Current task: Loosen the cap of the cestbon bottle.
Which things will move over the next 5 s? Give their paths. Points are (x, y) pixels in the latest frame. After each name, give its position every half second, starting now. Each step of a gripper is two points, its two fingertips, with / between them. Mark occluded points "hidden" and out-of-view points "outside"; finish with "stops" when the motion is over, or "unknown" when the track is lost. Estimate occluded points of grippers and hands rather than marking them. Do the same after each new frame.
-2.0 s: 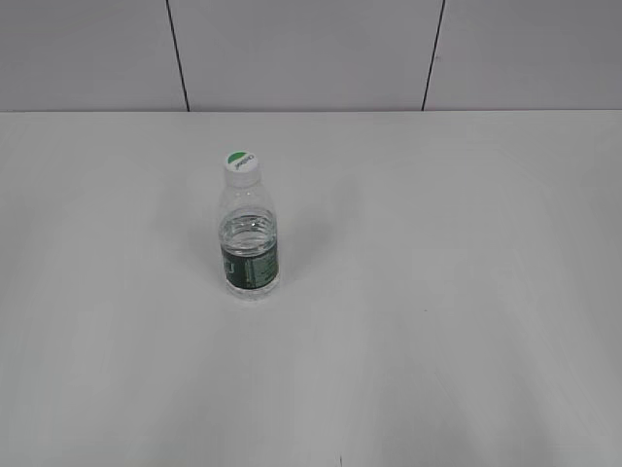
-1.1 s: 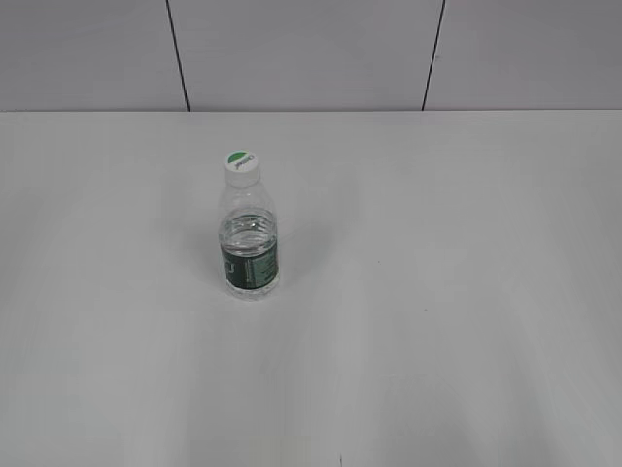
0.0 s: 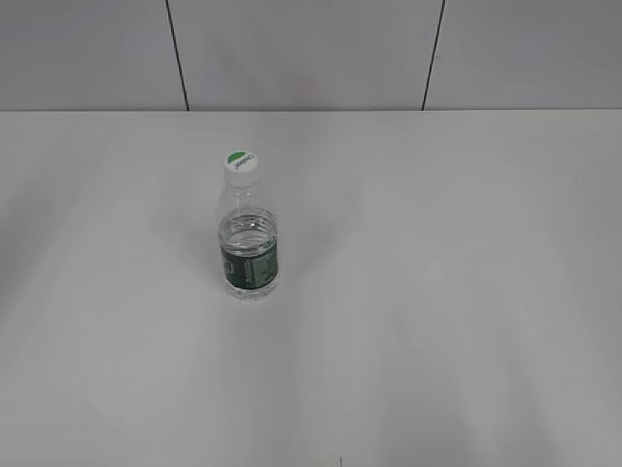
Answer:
robot's left gripper: outside outside/(21, 3) (12, 118)/(48, 120) (43, 180)/(76, 183) (138, 215)/(161, 236) (167, 227)/(187, 251) (181, 249)/(208, 280) (196, 247)/(224, 278) (214, 250)/(238, 282) (218, 246)/(241, 277) (253, 223)/(276, 255)

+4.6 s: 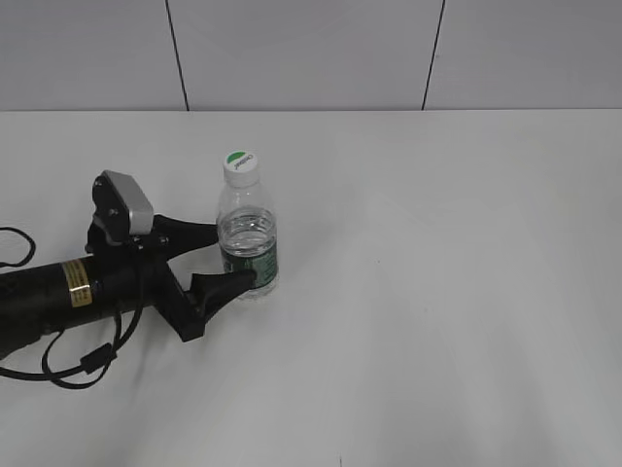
clear Cestbon water bottle with green label: (248, 231) (248, 231) (248, 231) (248, 231) (248, 231) (244, 225) (248, 231) (263, 254) (277, 256) (320, 255) (322, 256)
white and green bottle cap: (242, 167) (242, 167) (242, 167) (242, 167) (242, 167) (237, 162) (242, 168) (259, 193) (275, 194) (323, 195) (325, 195)
robot's left gripper: (228, 240)/(251, 271) (258, 218)/(283, 249) (255, 247)/(279, 274) (261, 233)/(285, 261) (263, 229)/(287, 256) (267, 232)/(285, 253) (271, 237)/(288, 259) (290, 264)/(301, 292) (307, 265)/(317, 296) (346, 262)/(355, 292) (347, 263)/(357, 293)

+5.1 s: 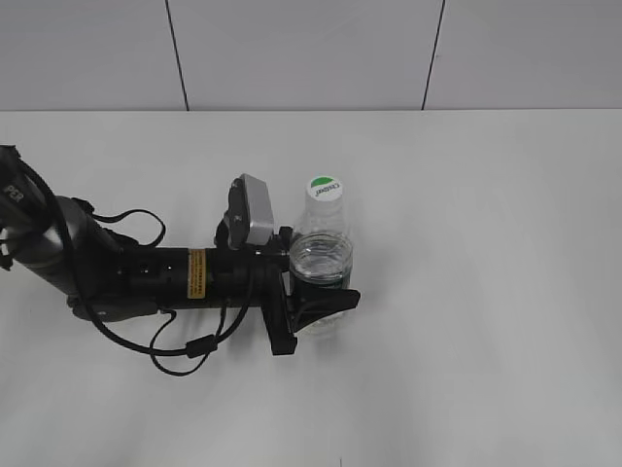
robot's right gripper: outside outside outside (568, 79)/(620, 78) (393, 125)/(442, 106) (314, 181)/(363, 155) (308, 197)/(357, 172) (305, 210)/(354, 185) (301, 209)/(350, 184) (295, 218)/(343, 193) (298, 199)/(343, 175)

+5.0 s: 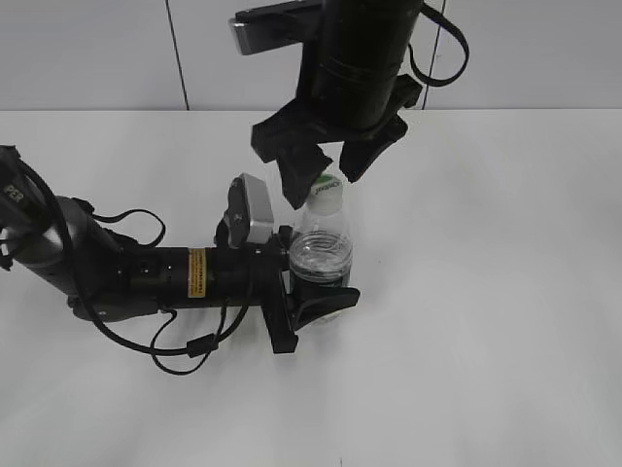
robot's right gripper: (296, 199)/(342, 176) (300, 199)/(345, 174) (291, 202)/(336, 180) (291, 203)/(337, 180) (293, 203)/(338, 179) (299, 200)/(332, 182) (300, 200)/(332, 182) (302, 206)/(337, 186) (302, 204)/(338, 183) (310, 201)/(333, 185) (317, 200)/(335, 182)

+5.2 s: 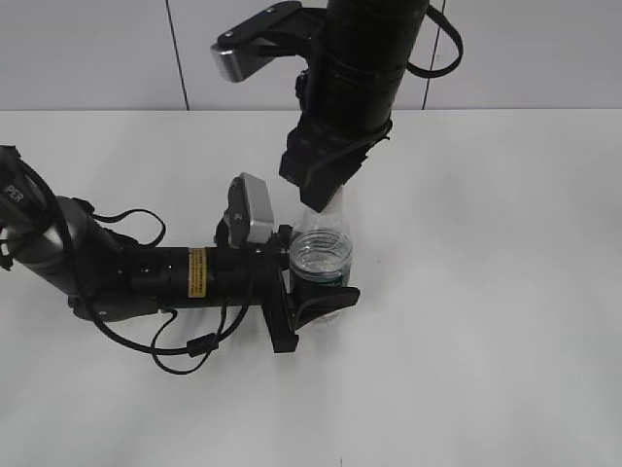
robot's right gripper: (320, 201)/(334, 180) (324, 204)/(323, 179) (332, 203)/(315, 179) (338, 200)/(314, 180) (331, 209)/(306, 178) (320, 199)/(318, 151) (303, 143)/(356, 120) (309, 165)/(362, 145) (306, 191)/(356, 169) (305, 201)/(354, 179) (314, 198)/(339, 185)

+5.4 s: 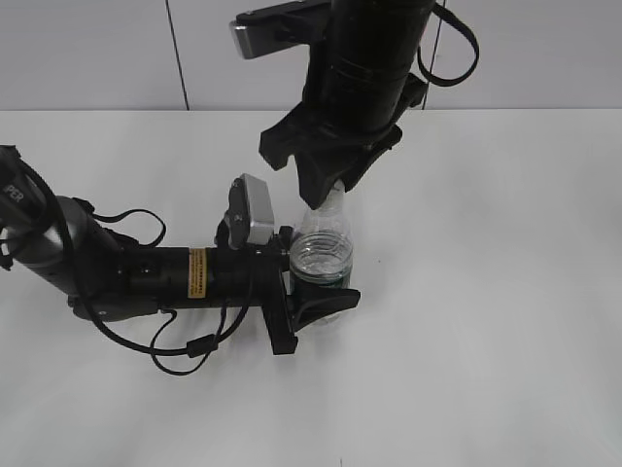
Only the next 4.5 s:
robot's right gripper: (312, 200)/(336, 185) (317, 203)/(332, 183) (326, 205)/(322, 180) (330, 205)/(318, 180) (340, 199)/(317, 178) (334, 202)/(313, 179) (330, 212)/(309, 175) (331, 213)/(330, 163) (295, 193)/(335, 158) (292, 171)/(346, 148)

